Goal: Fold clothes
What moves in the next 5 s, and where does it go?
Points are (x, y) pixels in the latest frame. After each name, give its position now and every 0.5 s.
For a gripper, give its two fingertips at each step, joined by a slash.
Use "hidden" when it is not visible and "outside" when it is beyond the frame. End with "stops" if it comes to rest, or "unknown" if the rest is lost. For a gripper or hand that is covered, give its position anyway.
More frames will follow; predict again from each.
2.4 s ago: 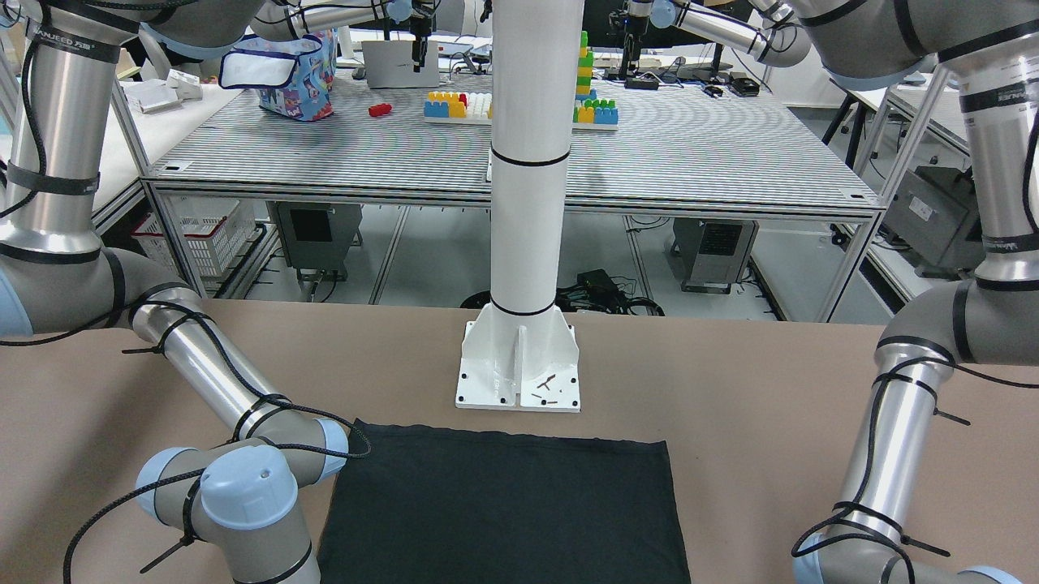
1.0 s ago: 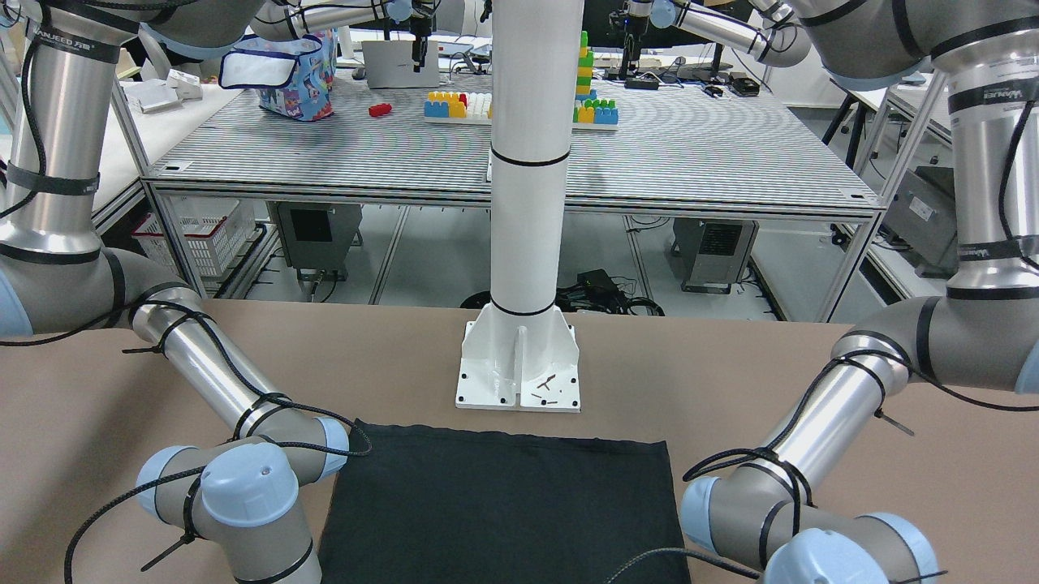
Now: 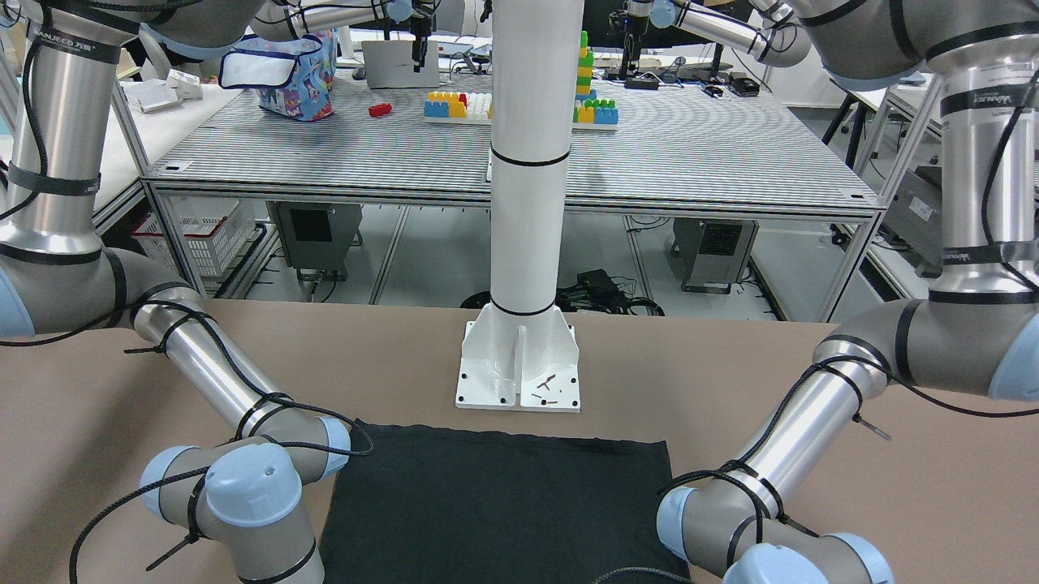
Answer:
left gripper: outside outside outside (338, 498)/(380, 517) (339, 472)/(374, 487) (341, 442)/(368, 451) (345, 421)/(362, 425) (352, 423)/(357, 425) stops
right gripper: outside outside outside (669, 555)/(727, 579) (665, 550)/(724, 574) (661, 544)/(719, 568) (657, 540)/(715, 563) (656, 536)/(712, 559) (655, 483)/(696, 499) (655, 448)/(683, 458) (657, 444)/(672, 449)

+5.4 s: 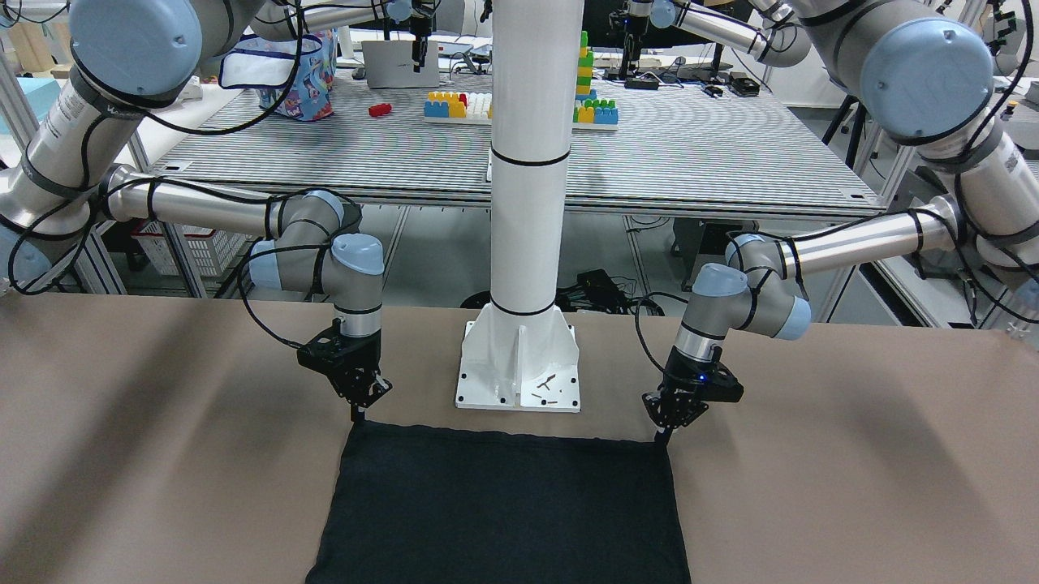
black cloth garment: (502, 511) (507, 507) (511, 506) (501, 544) (495, 566) hidden hidden hidden hidden hidden hidden
left gripper: (356, 420)/(360, 422) (360, 415)/(365, 417) (360, 418)/(365, 420) (315, 508)/(320, 510) (287, 561)/(294, 565) outside outside outside outside outside outside
right gripper: (659, 441)/(664, 443) (666, 428)/(671, 429) (674, 423)/(679, 425) (700, 523)/(707, 523) (716, 582)/(724, 582) outside outside outside outside outside outside

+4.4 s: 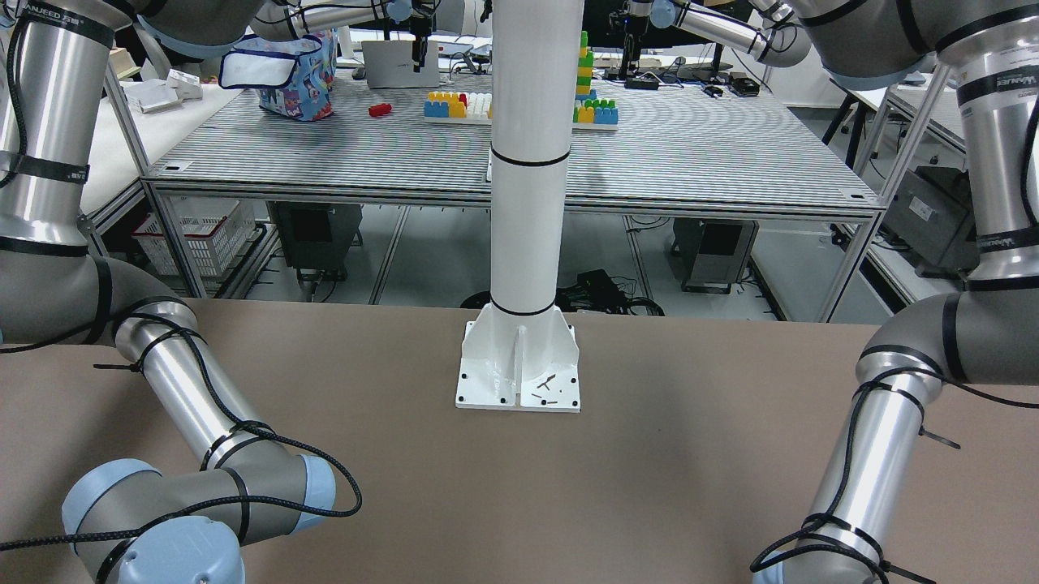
left gripper: outside outside outside outside outside outside outside (386, 422)/(393, 423) (378, 424)/(395, 431) (367, 428)/(398, 441) (359, 434)/(398, 452)

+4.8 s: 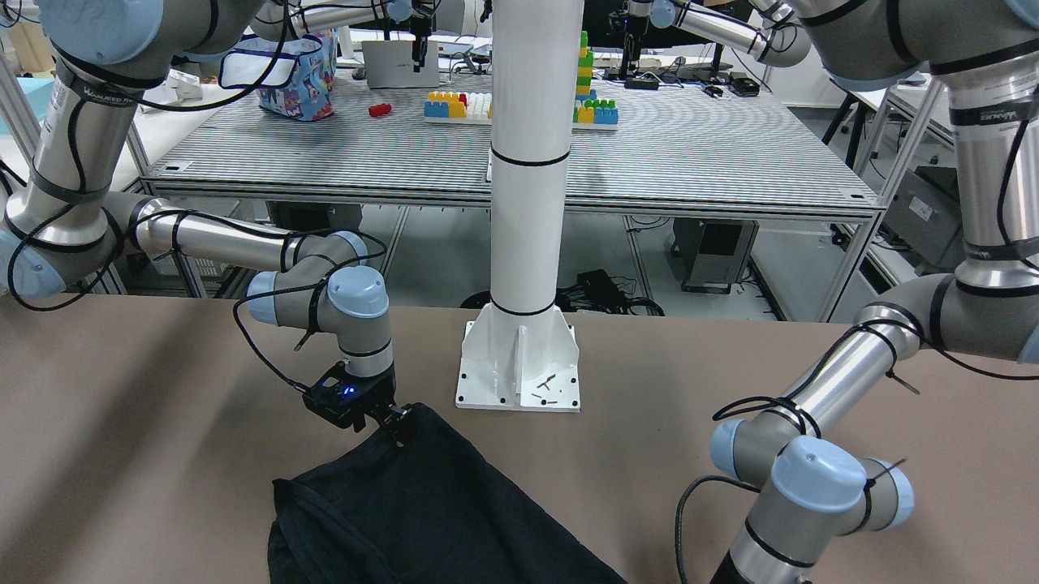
black cloth garment: (420, 516) (420, 516) (420, 516) (448, 524) (481, 533) (507, 541) stops
left gripper: (360, 430)/(399, 446) (357, 440)/(396, 460) (354, 451)/(393, 473) (354, 454)/(393, 477) (355, 456)/(394, 480) (357, 459)/(397, 483) (371, 470)/(412, 488) (397, 486)/(437, 496) (421, 500)/(462, 504) (443, 512)/(483, 510) (454, 506)/(477, 505)

